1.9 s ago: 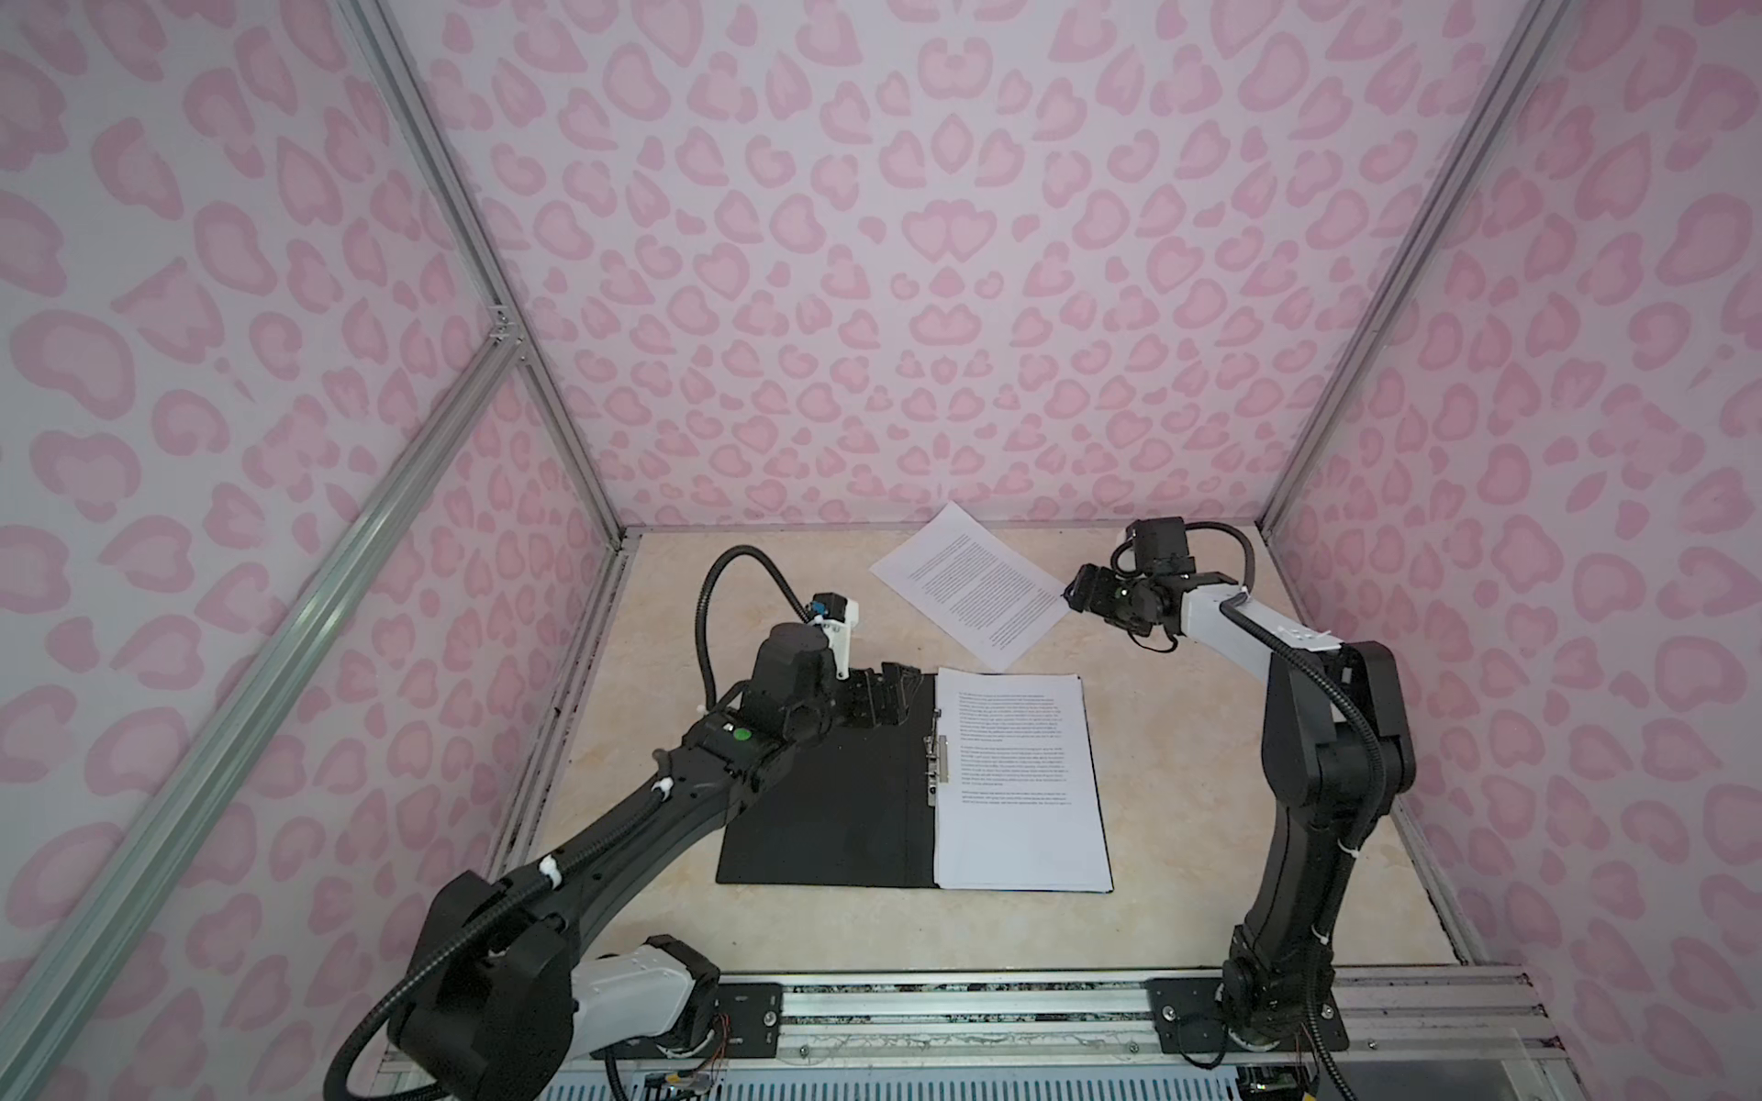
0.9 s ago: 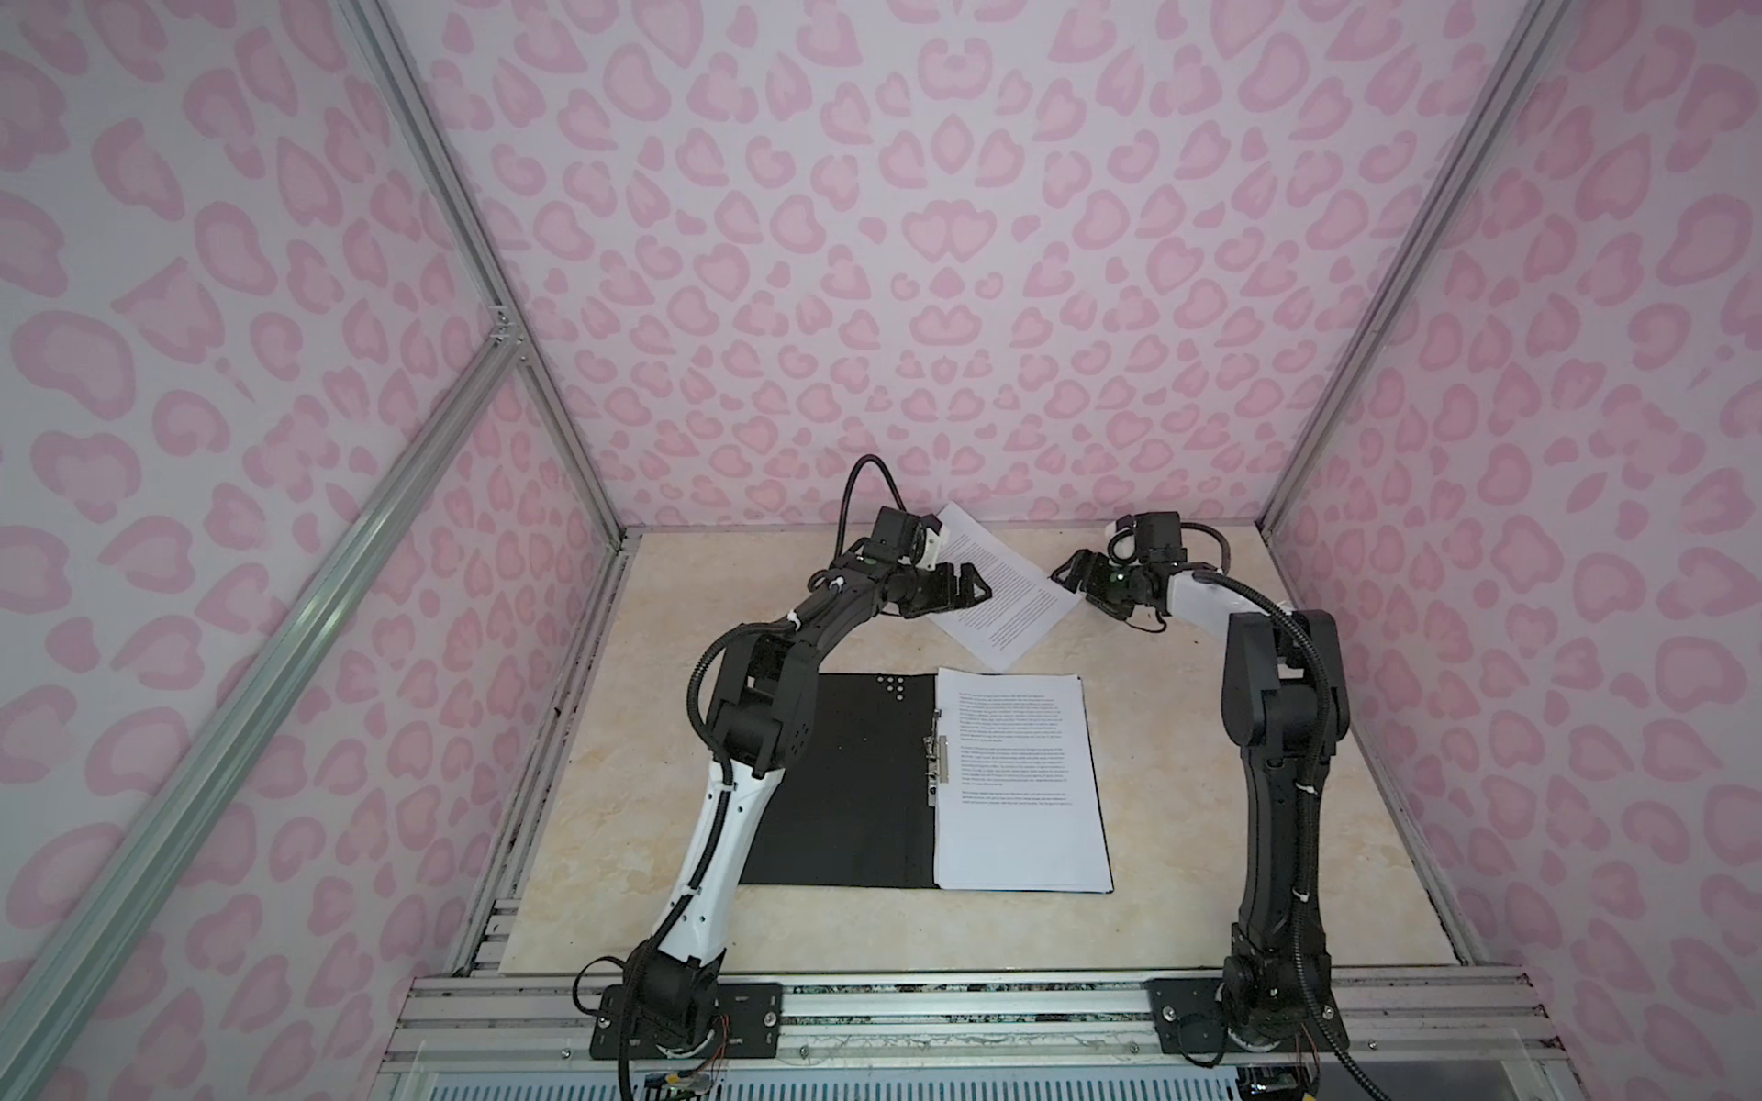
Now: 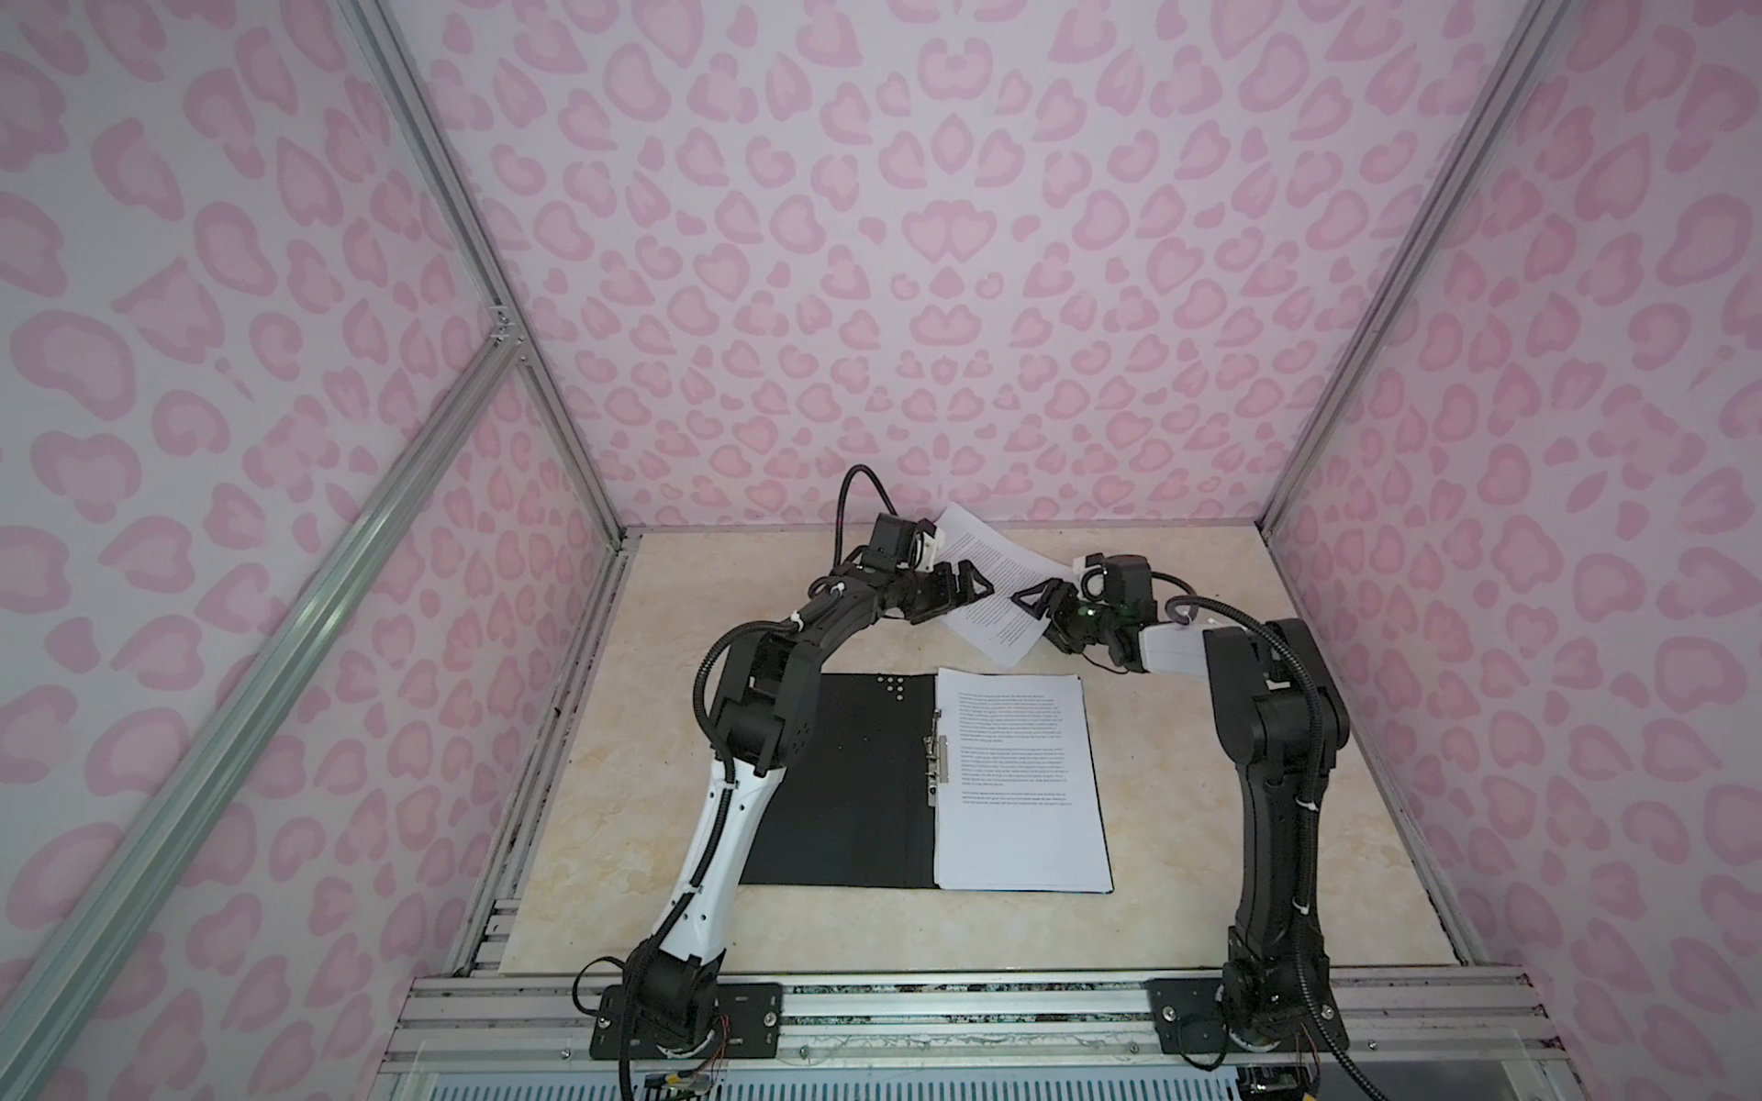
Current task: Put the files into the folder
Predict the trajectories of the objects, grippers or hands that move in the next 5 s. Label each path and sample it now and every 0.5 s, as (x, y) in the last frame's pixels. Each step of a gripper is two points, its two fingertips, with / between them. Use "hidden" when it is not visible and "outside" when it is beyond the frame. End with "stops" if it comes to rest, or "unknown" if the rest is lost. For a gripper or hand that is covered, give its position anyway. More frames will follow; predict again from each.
white printed paper sheet: (991, 586) (997, 584) (1005, 567) (996, 574) (991, 603) (991, 665) (991, 718) (1002, 716) (977, 727) (936, 744) (920, 751)
robot's left gripper: (952, 608)/(993, 592) (958, 612)/(997, 593) (958, 631)/(995, 610) (904, 639)/(951, 637) (852, 589)/(908, 646) (881, 611)/(920, 680) (917, 609)/(939, 662) (947, 644)/(948, 645) (915, 647)/(916, 647) (857, 692)/(858, 691) (840, 706)/(841, 705)
robot's right gripper: (1015, 597)/(1032, 621) (1027, 600)/(1030, 608) (1036, 559)/(1037, 560) (1011, 532)/(1013, 532) (1007, 593)/(1009, 591) (1018, 666)/(1020, 663) (1023, 678)/(1024, 675) (1031, 647)/(1051, 625) (1085, 653)/(1138, 646) (1017, 717)/(1061, 717) (965, 727)/(1003, 727)

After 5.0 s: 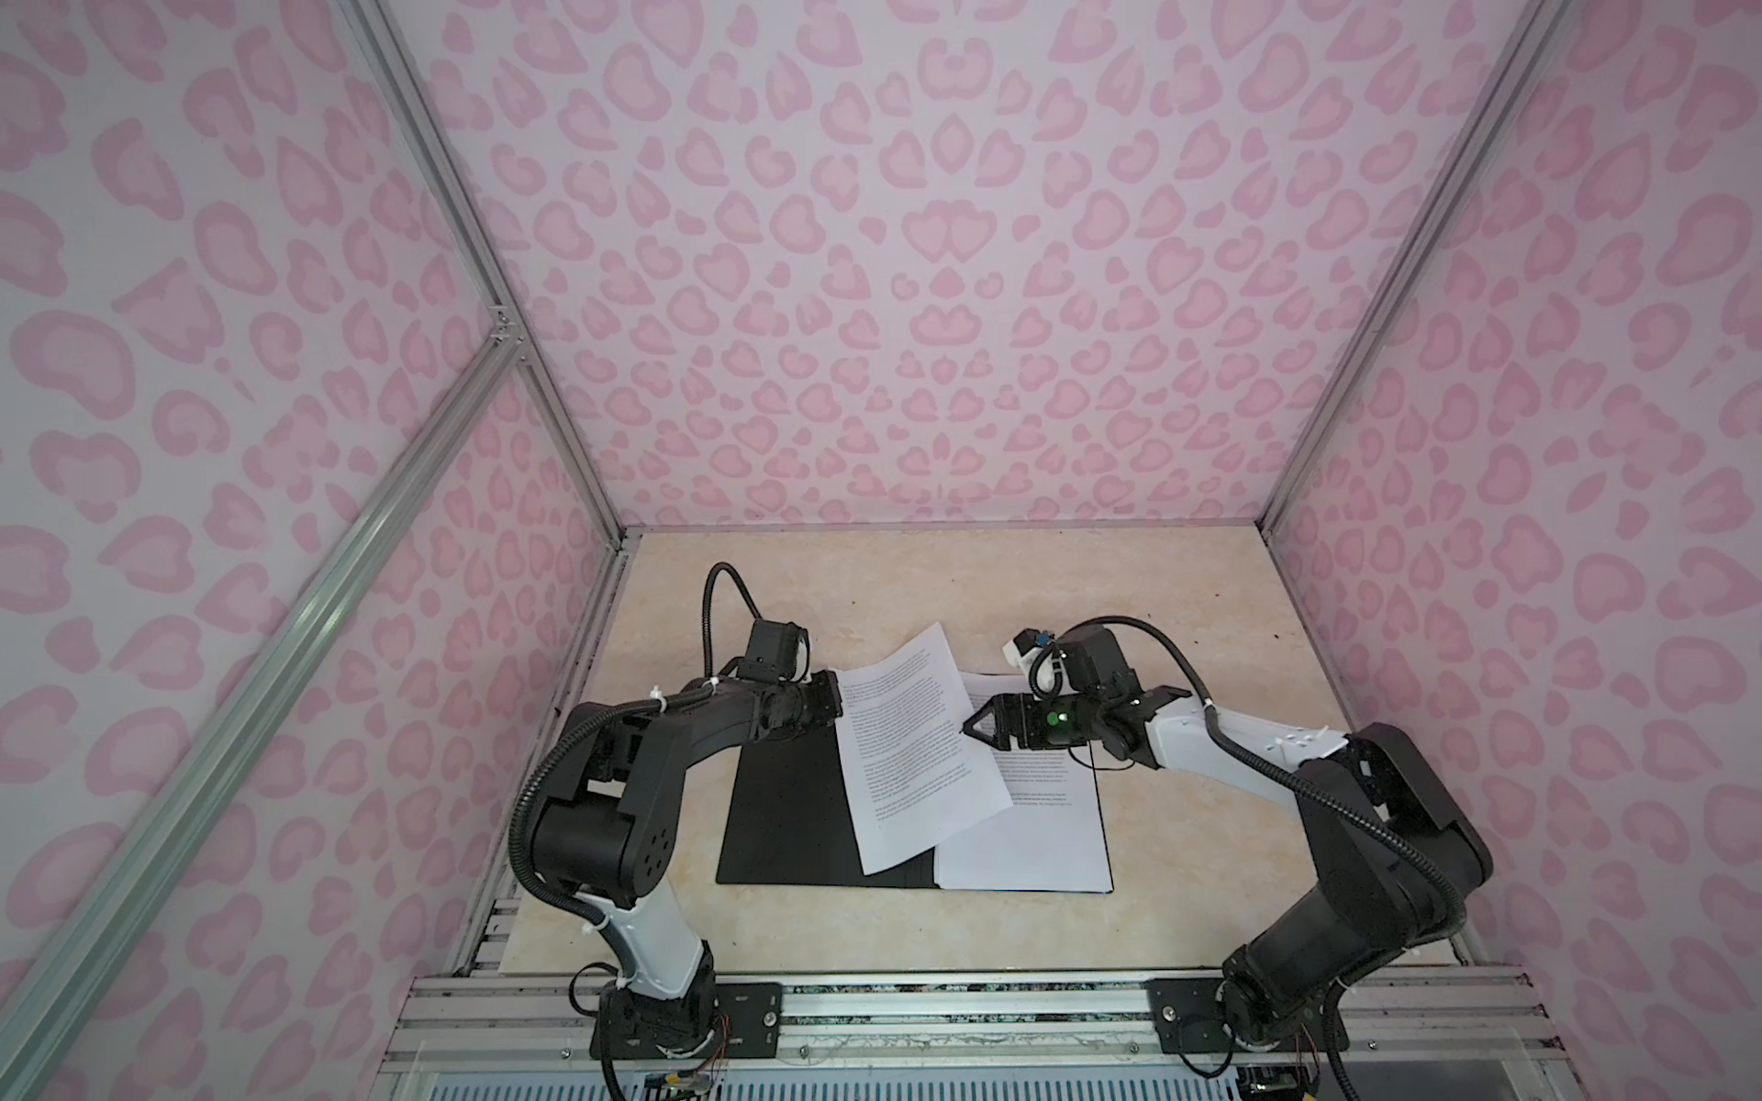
white printed paper sheet: (920, 751) (923, 753) (940, 739) (996, 754) (1027, 771) stops
robot's left gripper: (840, 706)/(841, 705) (844, 708)/(846, 708) (847, 711)/(852, 709) (861, 693)/(909, 685) (867, 711)/(923, 723) (884, 718)/(937, 727) (887, 720)/(940, 729) (889, 722)/(942, 731) (892, 724)/(944, 732) (882, 713)/(938, 719) (908, 771)/(968, 783)
robot's right gripper: (965, 727)/(1003, 727) (948, 715)/(960, 716) (955, 718)/(957, 718) (1070, 726)/(1072, 726) (1081, 761)/(1083, 762) (1064, 754)/(1065, 754) (1058, 755)/(1059, 756) (1055, 762)/(1056, 763) (1050, 766)/(1052, 766) (1049, 743)/(1105, 752) (1075, 758)/(1129, 777)

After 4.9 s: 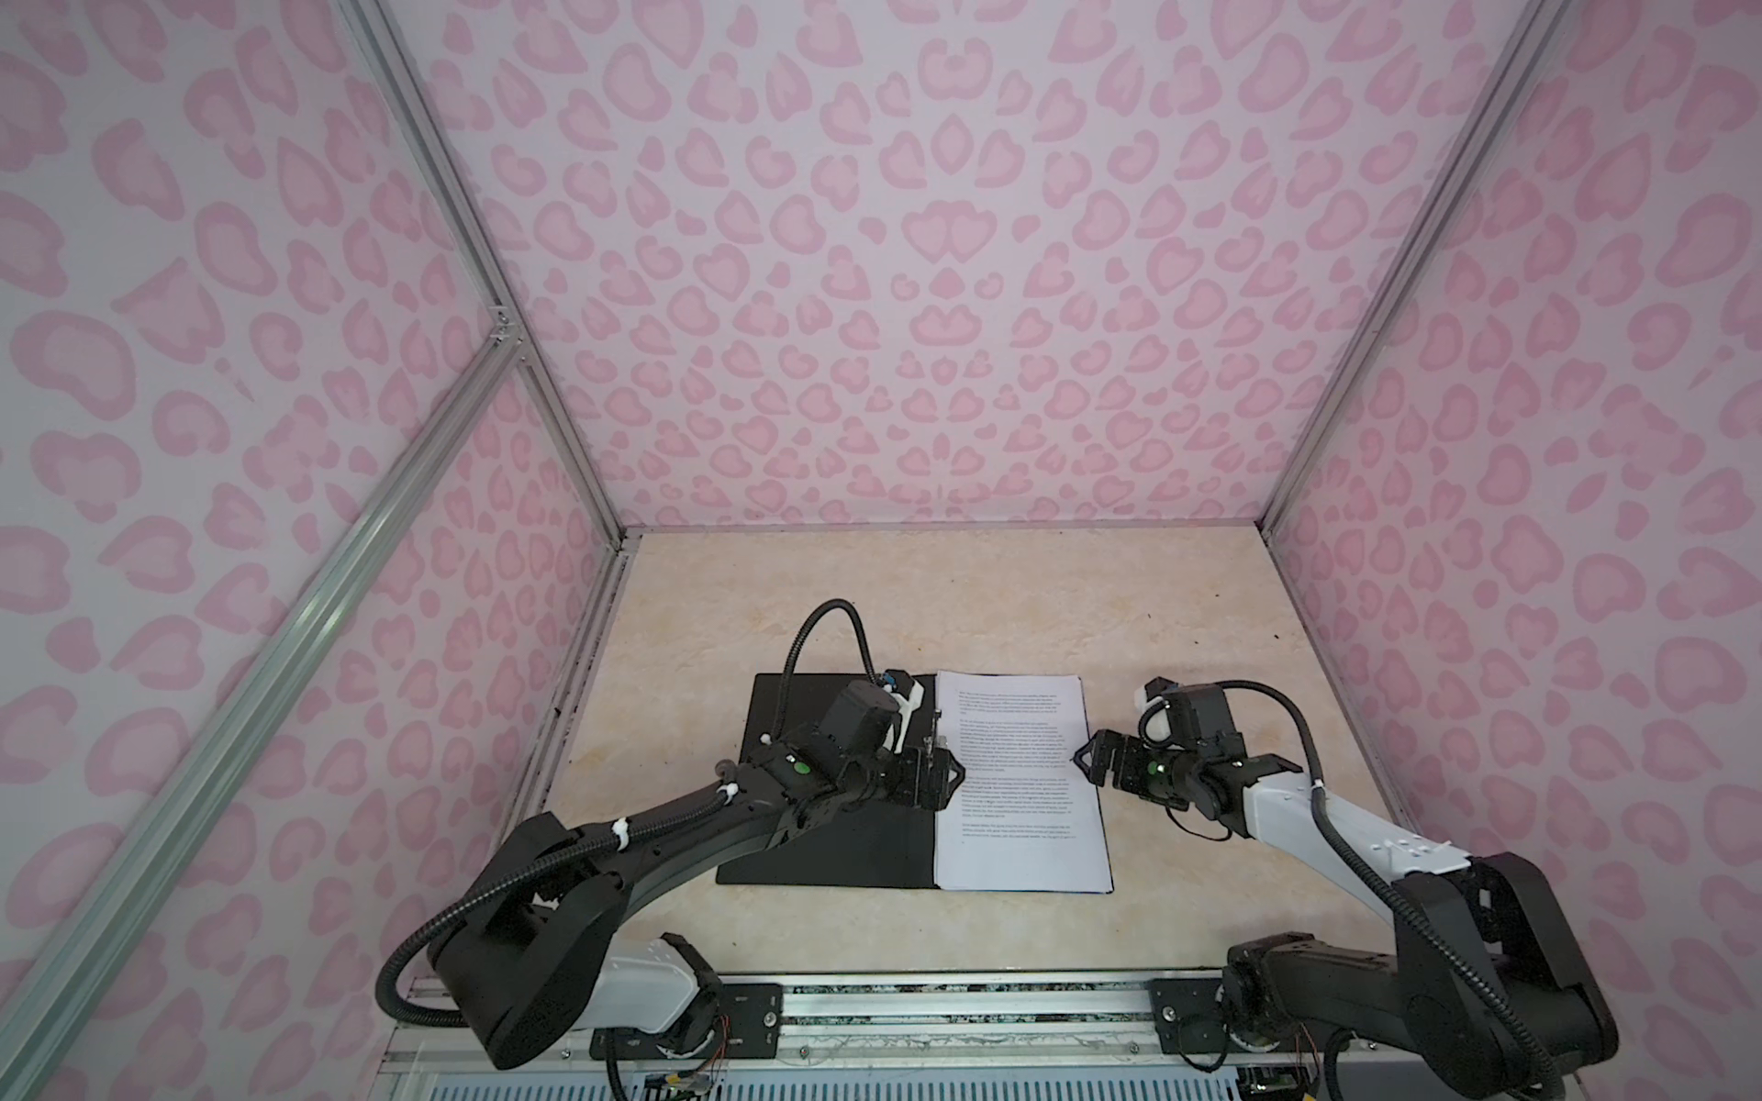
white printed paper sheet: (1019, 779) (1023, 777) (1031, 773) (1051, 757) stops
black clip folder with papers: (917, 779) (920, 777) (926, 775) (950, 767) stops
robot's left gripper: (902, 760)/(962, 770) (925, 778)/(986, 791) (939, 778)/(999, 788) (965, 761)/(1025, 767) (935, 716)/(992, 717) (959, 680)/(1006, 674) (979, 706)/(1024, 699) (990, 724)/(1036, 721) (1005, 702)/(1048, 700) (887, 716)/(943, 726) (836, 800)/(896, 802)
robot's right gripper: (1075, 758)/(1131, 775) (1069, 757)/(1119, 776) (1061, 745)/(1108, 765) (1077, 707)/(1122, 734) (1082, 700)/(1127, 721) (1069, 706)/(1116, 719) (1069, 706)/(1119, 715) (1068, 709)/(1120, 719) (1094, 698)/(1148, 713) (1131, 700)/(1180, 724) (1088, 725)/(1134, 744)

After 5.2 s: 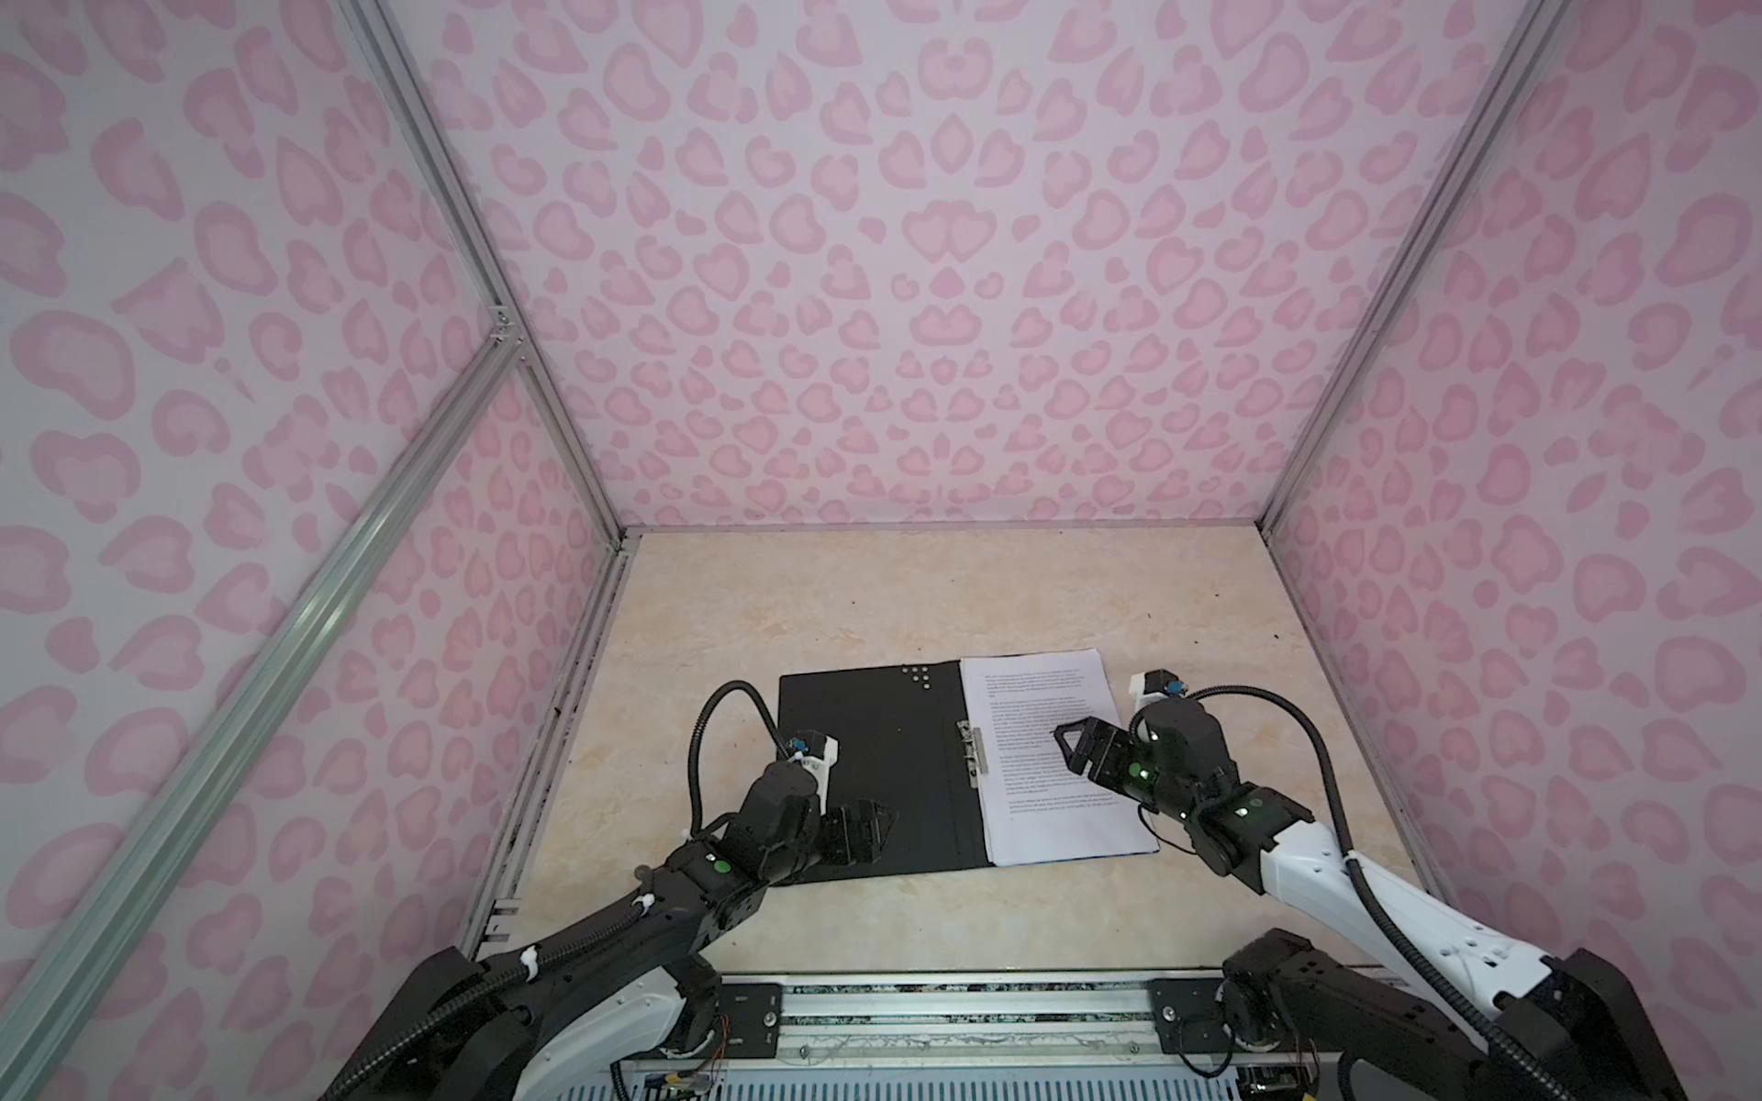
robot's right gripper: (1056, 731)/(1101, 751) (977, 716)/(1006, 735) (959, 723)/(968, 733) (964, 731)/(972, 743) (966, 731)/(972, 742) (968, 732)/(972, 739) (979, 749)/(980, 751) (971, 721)/(979, 735) (966, 728)/(970, 738) stops

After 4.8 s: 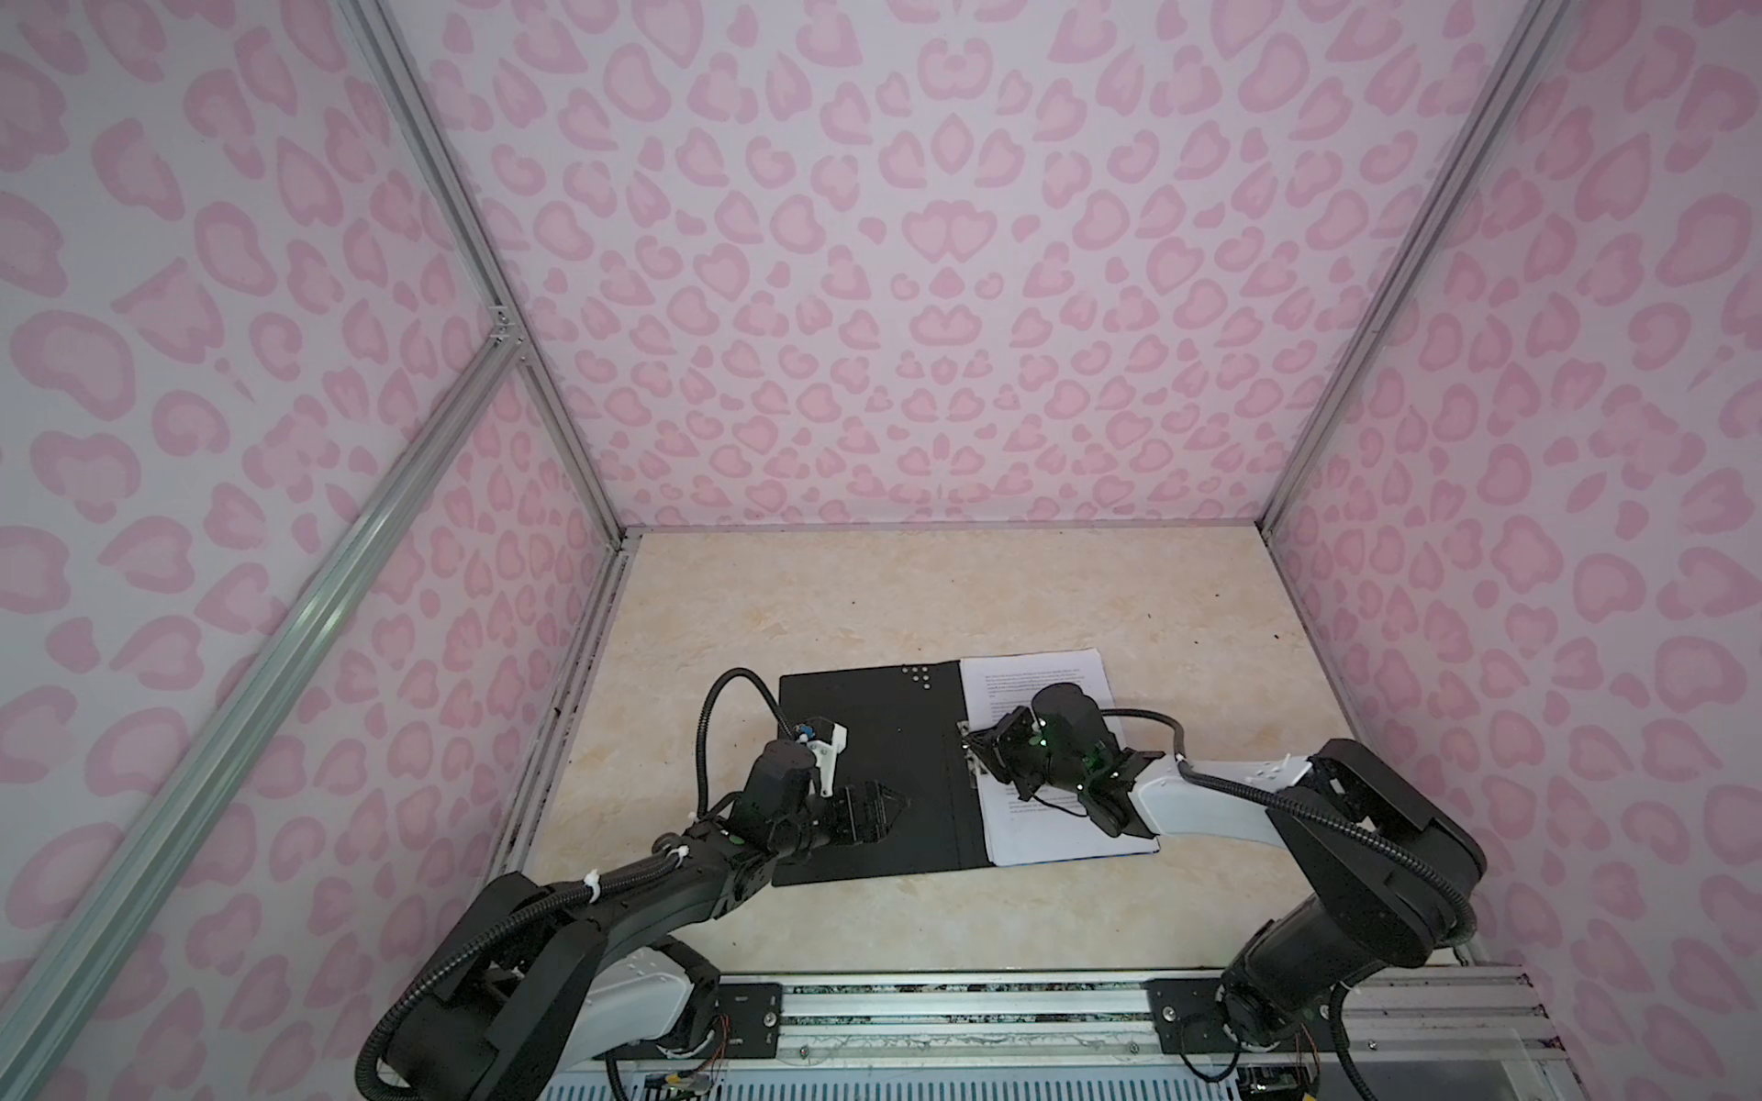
white printed paper sheet: (1057, 754) (1055, 754) (1054, 750) (1057, 753) (1060, 765) (1060, 765) (1060, 765) (1062, 769) (1064, 774) (1066, 782) (1068, 789)
robot's right gripper: (966, 737)/(969, 742) (964, 738)/(966, 743) (955, 736)/(958, 742) (955, 735)/(959, 743) (966, 742)/(970, 750) (969, 744)/(972, 749) (969, 749)/(971, 753) (974, 761)/(975, 762) (982, 778)/(983, 779) (976, 729)/(988, 742) (955, 703)/(989, 717)

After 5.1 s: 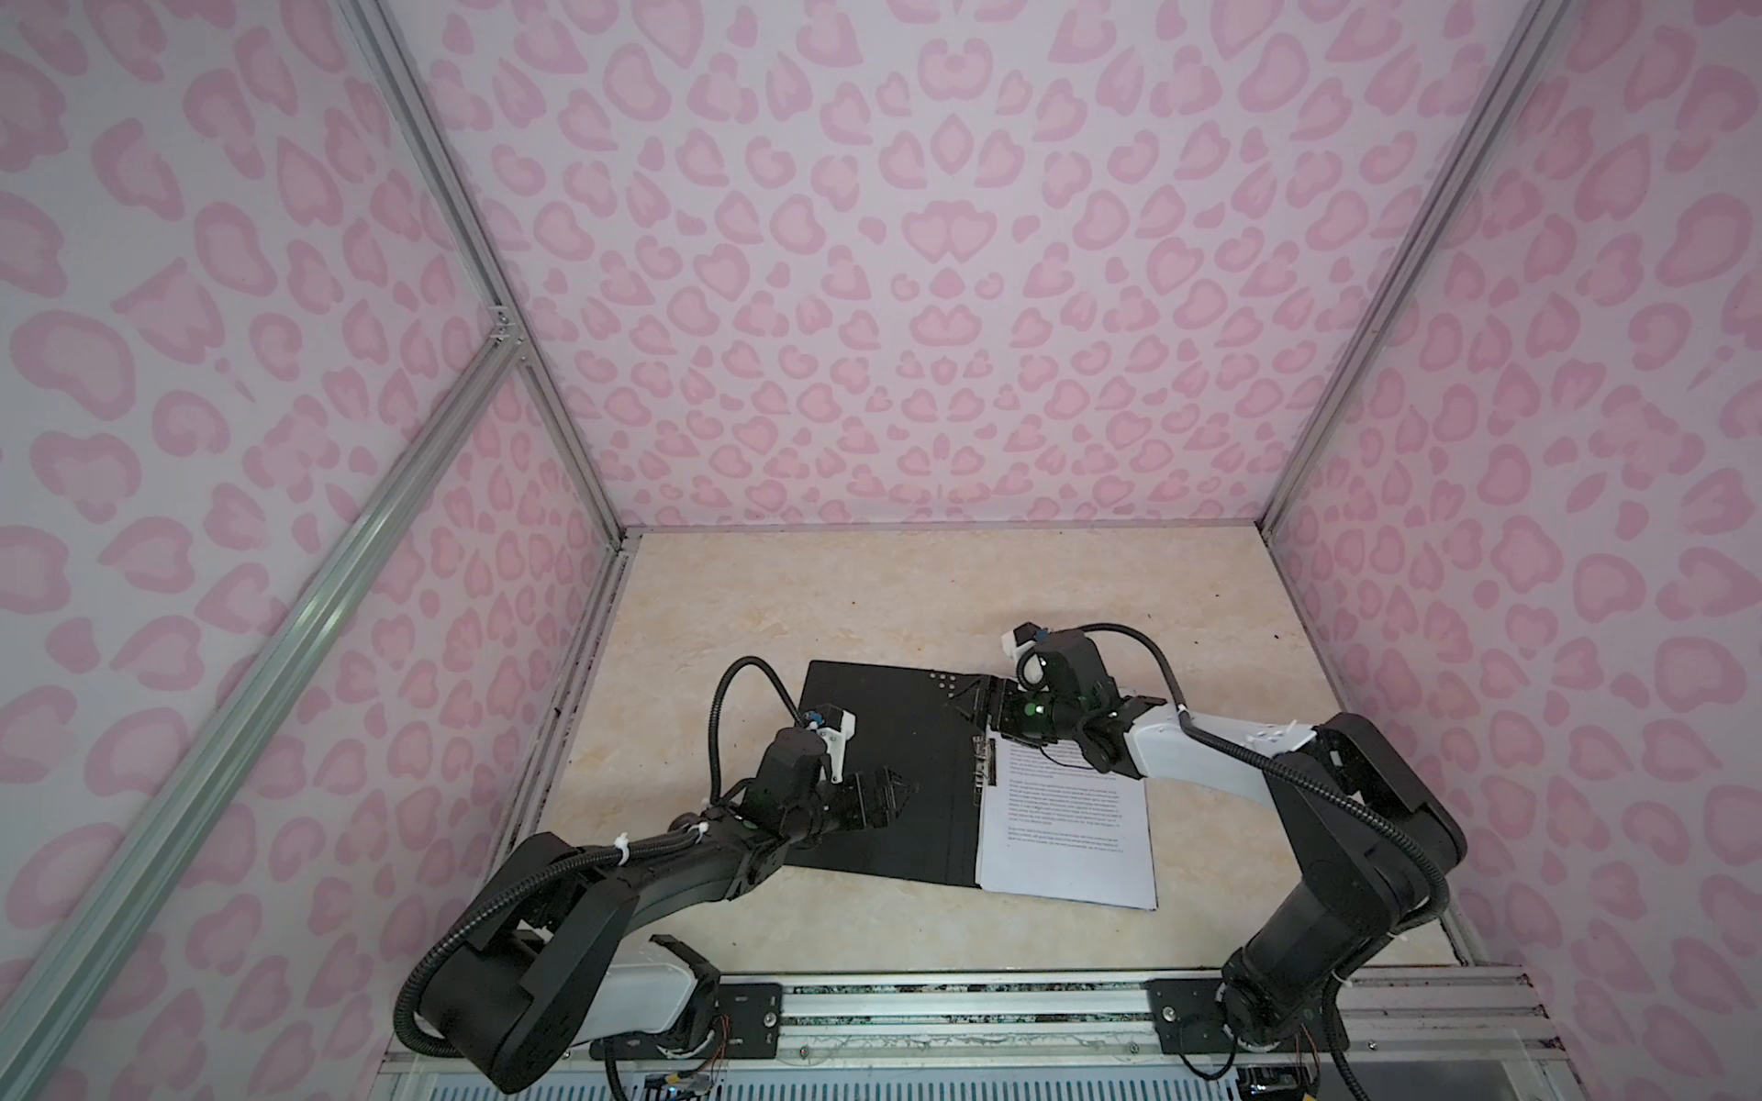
robot's right gripper: (949, 704)/(982, 716) (934, 740)/(962, 747) (971, 716)/(999, 728) (1002, 748)/(1028, 760) (970, 745)/(977, 754) (983, 738)/(990, 750) (981, 738)/(988, 750) (977, 741)/(982, 750) stops

